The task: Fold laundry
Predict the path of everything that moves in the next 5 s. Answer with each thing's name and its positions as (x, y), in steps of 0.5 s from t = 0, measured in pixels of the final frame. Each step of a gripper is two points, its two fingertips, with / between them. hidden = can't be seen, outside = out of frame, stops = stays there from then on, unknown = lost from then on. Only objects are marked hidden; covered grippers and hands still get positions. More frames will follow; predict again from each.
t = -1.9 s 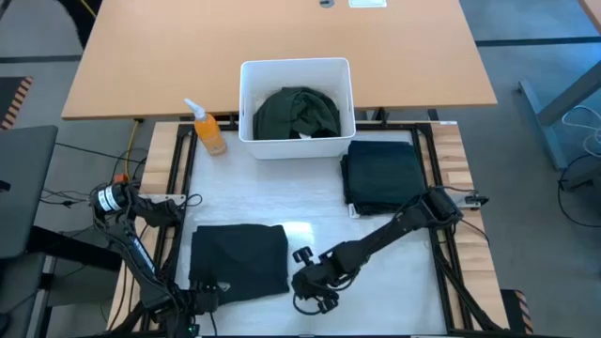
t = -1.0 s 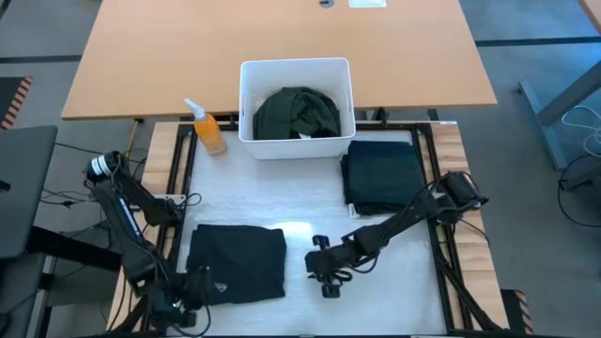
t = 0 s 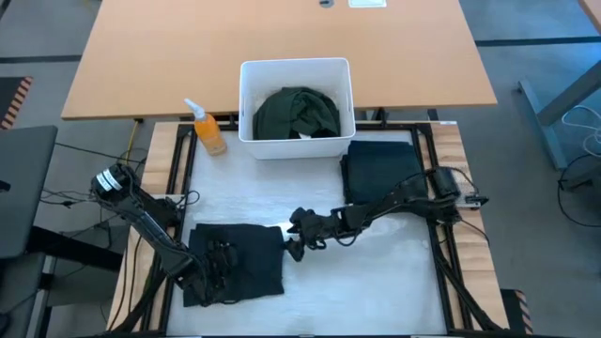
folded navy shirt: (235, 264) (235, 267) (247, 271) (305, 271) (328, 267) (327, 264) (336, 249) (355, 221) (372, 188) (388, 159) (395, 150)
robot's left gripper: (235, 245)/(237, 257) (234, 250)/(236, 262) (246, 258)/(248, 270) (304, 263)/(304, 276) (299, 254)/(299, 267) (294, 254)/(295, 267) (287, 243)/(289, 256) (273, 224)/(276, 237) (272, 223)/(276, 235) (272, 216)/(276, 228) (273, 212)/(277, 224)
robot's right gripper: (279, 247)/(287, 233) (264, 246)/(271, 235) (270, 256)/(270, 255) (341, 243)/(341, 242) (351, 244)/(351, 243) (346, 236)/(347, 235) (352, 225)/(353, 223) (370, 197)/(371, 195) (392, 156)/(392, 155) (409, 120)/(410, 119) (407, 115)/(408, 114)

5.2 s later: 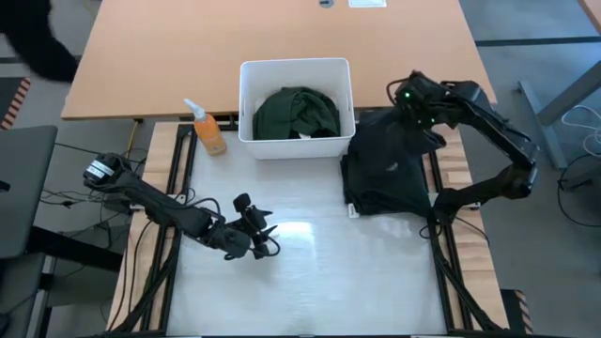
folded navy shirt: (395, 151) (393, 157) (391, 162) (390, 166) stops
robot's left gripper: (273, 213)/(277, 225) (268, 217)/(272, 227) (268, 219)/(272, 230) (268, 221)/(272, 231) (268, 222)/(272, 233) (268, 224)/(272, 234) (267, 226)/(271, 237) (267, 227)/(271, 238) (267, 226)/(271, 236) (266, 230)/(270, 241) (266, 231)/(270, 242)
robot's right gripper: (404, 122)/(406, 121) (389, 121)/(390, 120) (408, 141)/(409, 140) (412, 151)/(417, 147) (416, 140)/(428, 132) (382, 151)/(390, 146) (367, 179)/(368, 179) (368, 155)/(370, 154) (415, 173)/(416, 172) (427, 186)/(427, 186) (407, 162)/(408, 161)

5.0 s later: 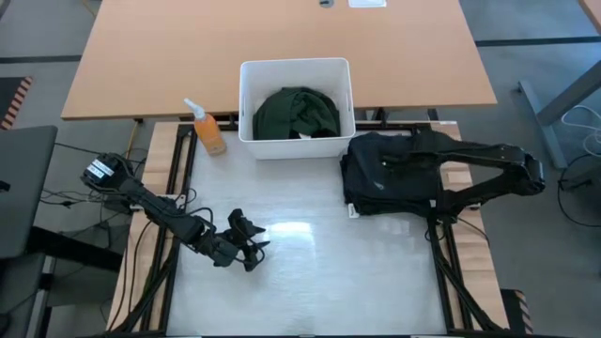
dark green shirt: (296, 115) (296, 115) (296, 115) (294, 116) (290, 107) (288, 119) (297, 183) (305, 248) (304, 276) stops
robot's left gripper: (266, 231)/(270, 242) (266, 226)/(270, 236) (267, 225)/(271, 235) (267, 220)/(271, 231) (265, 220)/(269, 230) (265, 220)/(269, 231) (267, 224)/(270, 235) (261, 246)/(263, 257) (258, 251)/(260, 262) (274, 260)/(273, 273) (315, 278)/(311, 292)
robot's right gripper: (407, 162)/(408, 161) (328, 122)/(329, 121) (291, 119)/(298, 111) (290, 124)/(300, 113) (298, 121)/(299, 120) (300, 72)/(300, 71) (361, 173)/(361, 171) (324, 248)/(324, 246) (328, 289)/(327, 280) (352, 296)/(350, 280) (359, 280)/(358, 267)

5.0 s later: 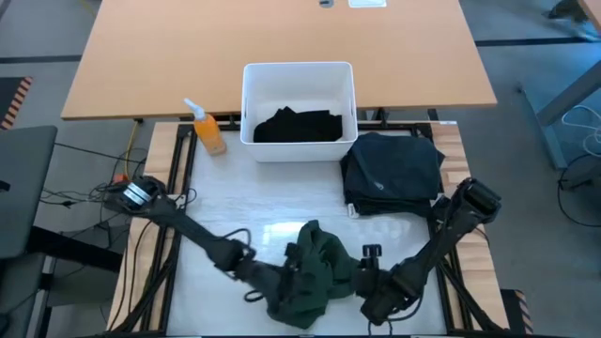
dark green shirt: (307, 274) (307, 274) (302, 259) (297, 251) (293, 262) (289, 274) (286, 281) stops
robot's left gripper: (315, 278)/(311, 292) (316, 280)/(314, 287) (281, 251)/(281, 251) (236, 241)/(236, 241) (227, 278)/(227, 278) (222, 277)/(221, 282) (233, 257)/(229, 268) (297, 250)/(293, 264) (338, 250)/(334, 261) (334, 259)/(332, 265) (310, 232)/(310, 232)
robot's right gripper: (359, 280)/(358, 267) (353, 271)/(353, 268) (361, 248)/(361, 248) (373, 228)/(373, 227) (360, 264)/(360, 263) (356, 289)/(356, 289) (356, 288)/(356, 288) (354, 286)/(353, 283) (354, 287)/(353, 281) (355, 284)/(354, 278) (372, 278)/(372, 272)

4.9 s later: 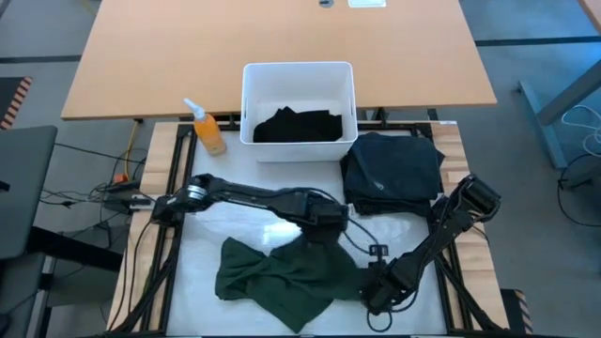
dark green shirt: (287, 279) (275, 269) (272, 269) stops
robot's left gripper: (319, 237)/(319, 237) (274, 227)/(274, 227) (257, 248)/(257, 248) (277, 249)/(277, 249) (280, 249)/(280, 249) (279, 251)/(279, 251) (272, 239)/(272, 239) (252, 234)/(252, 234) (257, 239)/(257, 239) stops
robot's right gripper: (371, 278)/(370, 272) (356, 283)/(356, 276) (338, 271)/(339, 265) (328, 236)/(330, 231) (325, 215)/(328, 211) (325, 203)/(328, 199) stops

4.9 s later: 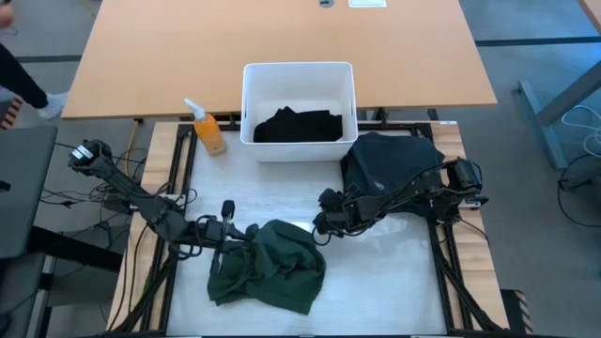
dark green shirt: (269, 268) (270, 269) (271, 273) (271, 274) (271, 274) (279, 257) (293, 228) (306, 198) (317, 217) (309, 254) (312, 264)
robot's left gripper: (257, 242)/(257, 242) (265, 253)/(265, 253) (257, 267)/(257, 267) (256, 266)/(256, 266) (256, 268)/(256, 268) (256, 269)/(256, 269) (229, 248)/(229, 248) (195, 195)/(195, 195) (222, 231)/(222, 231) (237, 272)/(237, 272) (247, 285)/(247, 288)
robot's right gripper: (324, 199)/(328, 195) (318, 198)/(322, 195) (306, 233)/(309, 228) (322, 286)/(324, 279) (317, 272)/(324, 258) (319, 259)/(320, 259) (350, 219)/(350, 218) (424, 145)/(424, 144) (402, 191)/(402, 190) (352, 240)/(352, 239) (343, 261)/(343, 260)

